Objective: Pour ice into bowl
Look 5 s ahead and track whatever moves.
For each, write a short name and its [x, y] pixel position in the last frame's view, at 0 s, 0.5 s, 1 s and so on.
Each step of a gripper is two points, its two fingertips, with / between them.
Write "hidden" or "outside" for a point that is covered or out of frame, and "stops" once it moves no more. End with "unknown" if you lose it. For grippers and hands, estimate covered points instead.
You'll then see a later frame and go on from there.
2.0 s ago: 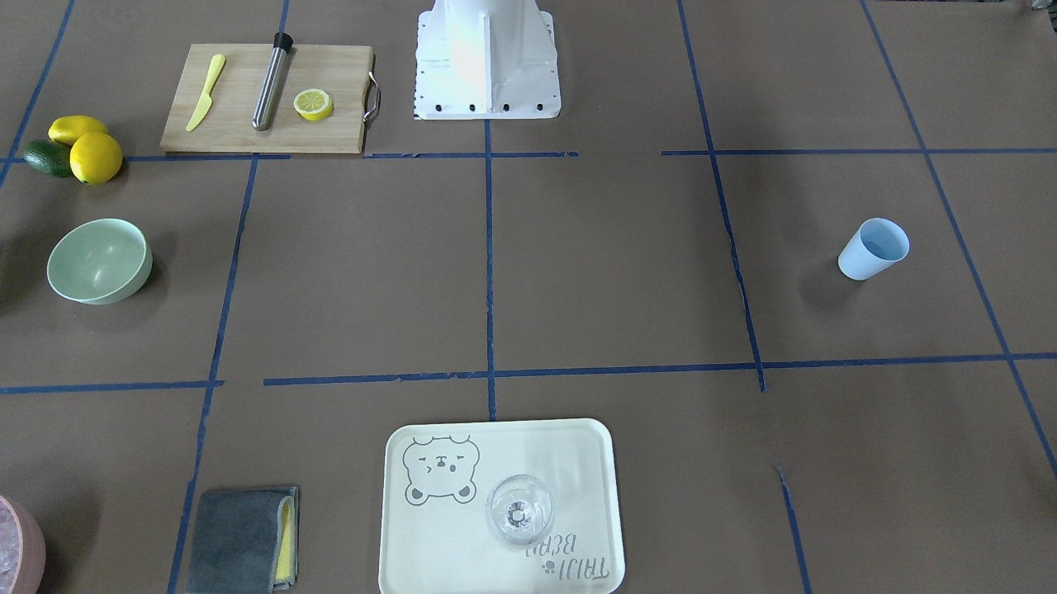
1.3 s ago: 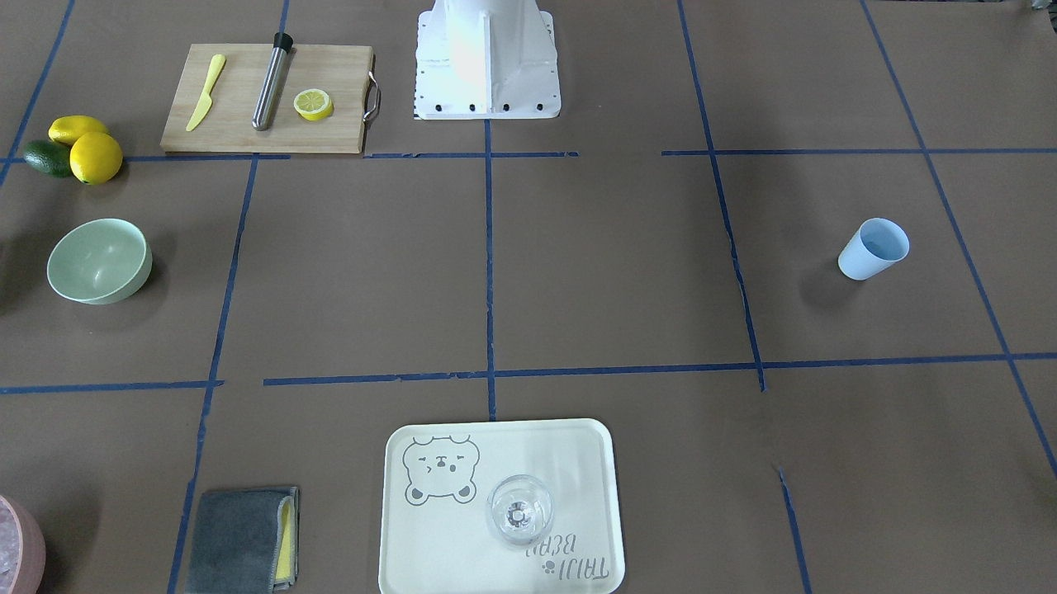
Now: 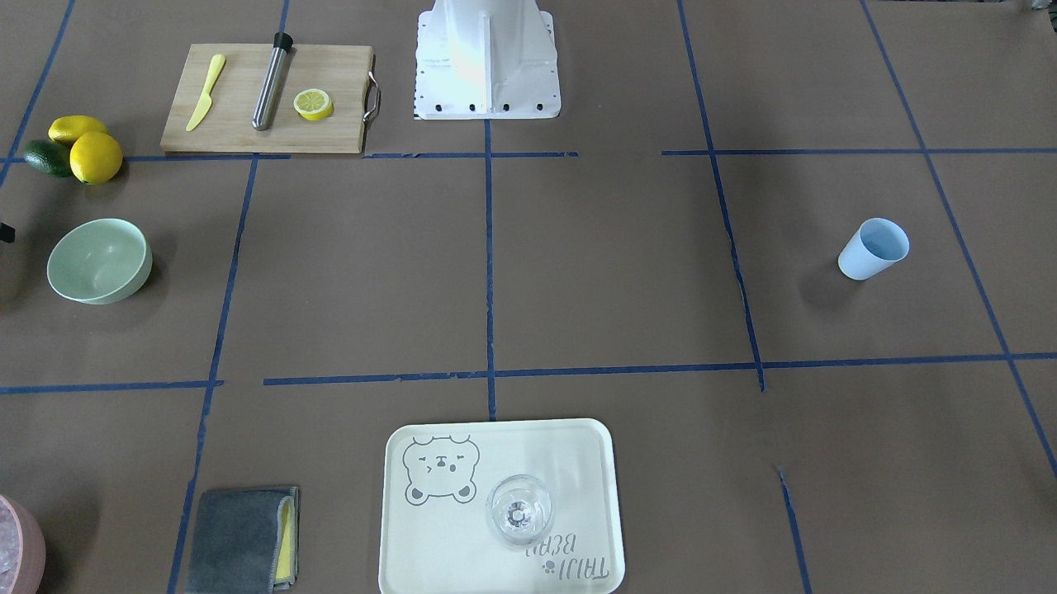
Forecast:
pale green bowl: [99, 261] [99, 261] [99, 261] [110, 261] [135, 260] [283, 249] [425, 239] [529, 241] [559, 244] stops
robot's left gripper: outside outside outside outside outside outside outside outside outside outside outside/[1054, 198]
robot's right gripper: [23, 242]/outside [68, 263]/[10, 275] [92, 264]/[36, 274] [89, 272]/[63, 277] [100, 272]/[97, 272] [240, 265]/[237, 265] [443, 238]/[440, 238] [526, 240]/[523, 239] [528, 242]/[525, 241] [542, 240]/[514, 235] [508, 230]/[461, 224]

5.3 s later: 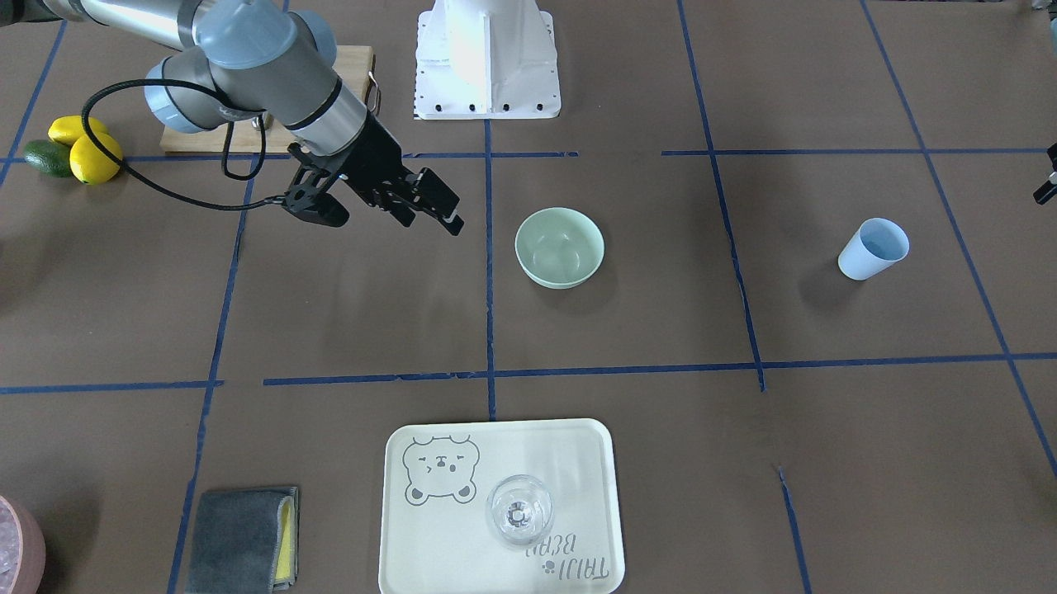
robot's left gripper: outside/[1030, 202] [991, 227]/[933, 210] [967, 205]/[916, 197] [928, 201]/[880, 197] [904, 201]/[853, 200] [892, 216]/[841, 216] [883, 232]/[833, 234] [908, 244]/[855, 249] [900, 259]/[848, 266] [915, 269]/[864, 277] [909, 274]/[859, 283]
robot's right gripper: [449, 234]/[404, 225] [427, 242]/[384, 231] stops

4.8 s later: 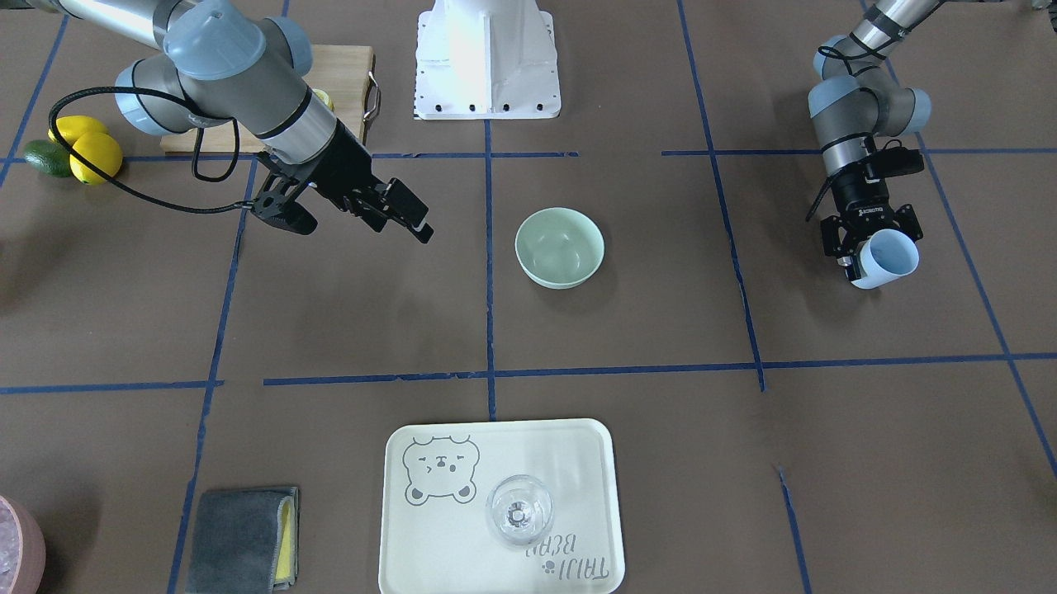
light blue cup: [884, 259] [885, 259] [837, 242] [783, 222] [720, 210] [654, 210] [632, 212] [611, 214] [609, 217] [616, 219] [619, 218]
clear ice cubes: hidden hidden hidden hidden [750, 213] hidden hidden hidden hidden [555, 255] [555, 259]
robot's left gripper: [910, 272]/[858, 280] [909, 280]/[867, 287] [895, 274]/[850, 276] [845, 254]/[795, 251] [727, 234]/[684, 228] [667, 233]/[633, 232] [621, 239]/[604, 241] [598, 232]/[598, 237] [604, 237]/[614, 239] [609, 239]/[624, 238] [608, 237]/[623, 235]

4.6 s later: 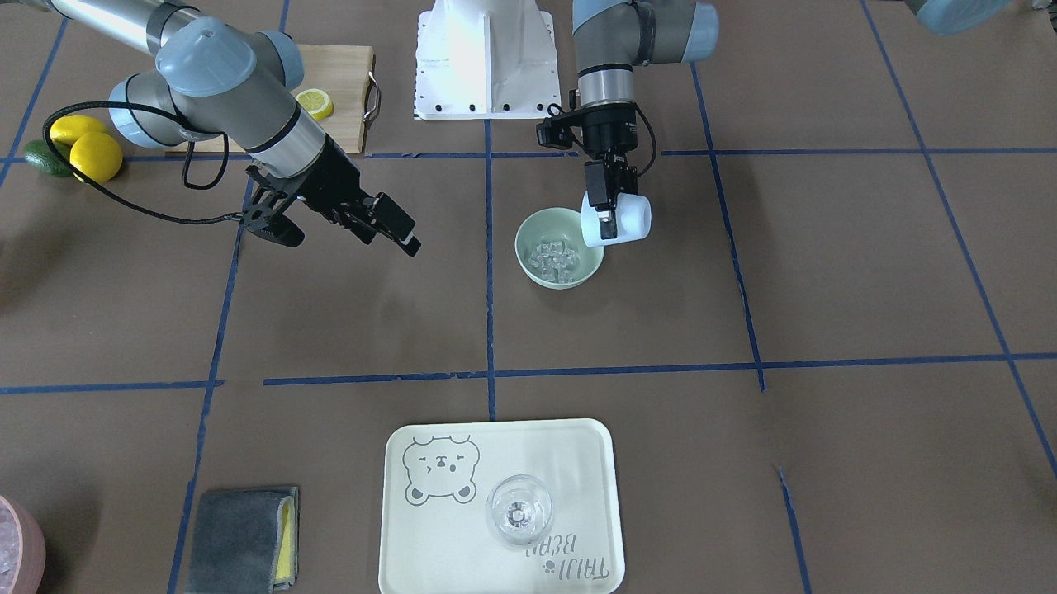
light blue cup: [616, 219] [620, 217] [629, 217] [656, 218] [716, 212] [779, 212] [841, 217] [876, 223] [889, 230] [876, 238] [870, 244]
robot's left gripper: [609, 239]/[625, 237] [609, 236]/[622, 235] [638, 241]/[626, 238] [686, 233]/[648, 233] [738, 225]/[695, 231] [794, 224]/[750, 232] [856, 238]/[815, 242] [904, 245]/[863, 250] [899, 255]/[860, 258] [885, 265]/[846, 268] [891, 266]/[852, 270]
robot's right gripper: [416, 252]/[374, 241] [417, 251]/[375, 240] [419, 250]/[377, 240] [421, 250]/[379, 239] [421, 251]/[379, 241] [422, 250]/[380, 241] [423, 250]/[381, 241] [428, 249]/[386, 240] [432, 247]/[390, 238] stops

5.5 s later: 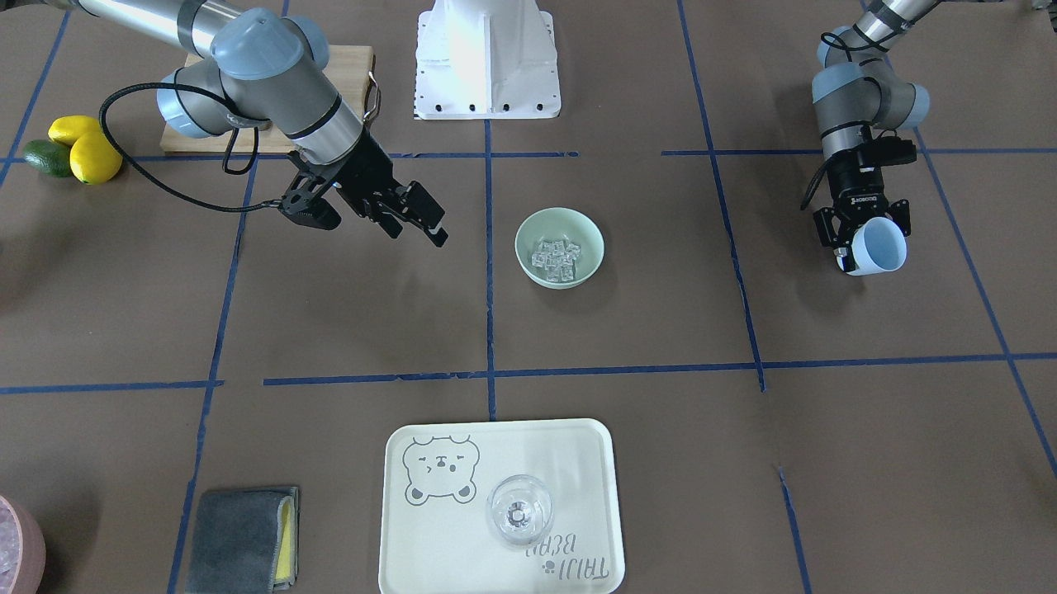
robot's left gripper: [892, 268]/[853, 272] [897, 262]/[844, 267] [892, 258]/[838, 261] [881, 239]/[828, 237] [873, 218]/[819, 211] [882, 189]/[830, 174] [910, 195]/[857, 175] [1002, 241]/[937, 219] outside/[1017, 255] stops
robot's right gripper: [442, 243]/[400, 235] [443, 243]/[401, 235] [443, 242]/[401, 235] [444, 242]/[401, 234] [445, 240]/[402, 233] [450, 238]/[408, 231] [486, 224]/[442, 220] [509, 225]/[464, 222] [542, 235]/[494, 228] [550, 243]/[499, 235] [527, 244]/[512, 243]

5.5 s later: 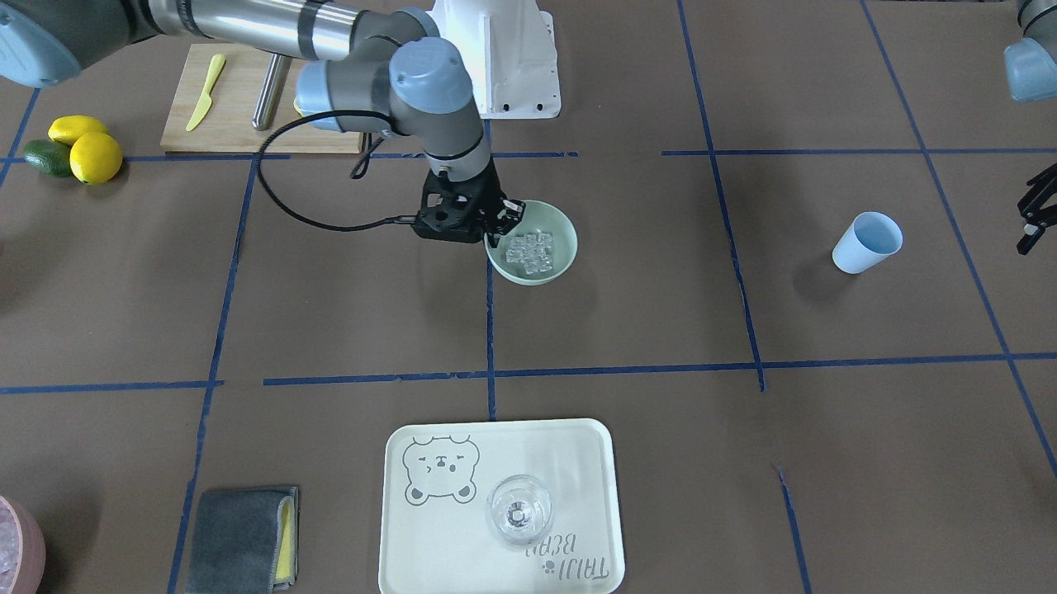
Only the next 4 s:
pale green bowl: [532, 243] [369, 236] [236, 235] [168, 247] [127, 258] [137, 267] [143, 271] stops
clear ice cubes: [530, 252] [377, 245] [252, 243] [187, 254] [149, 264] [157, 274] [162, 277] stops
robot's right gripper: [488, 242]/[484, 242] [350, 232]/[346, 232] [187, 243]/[184, 244] [100, 263]/[97, 264] [102, 274]/[99, 275] [115, 283]/[111, 283] [127, 280]/[123, 280] [140, 267]/[104, 276] [72, 262]/[26, 274]

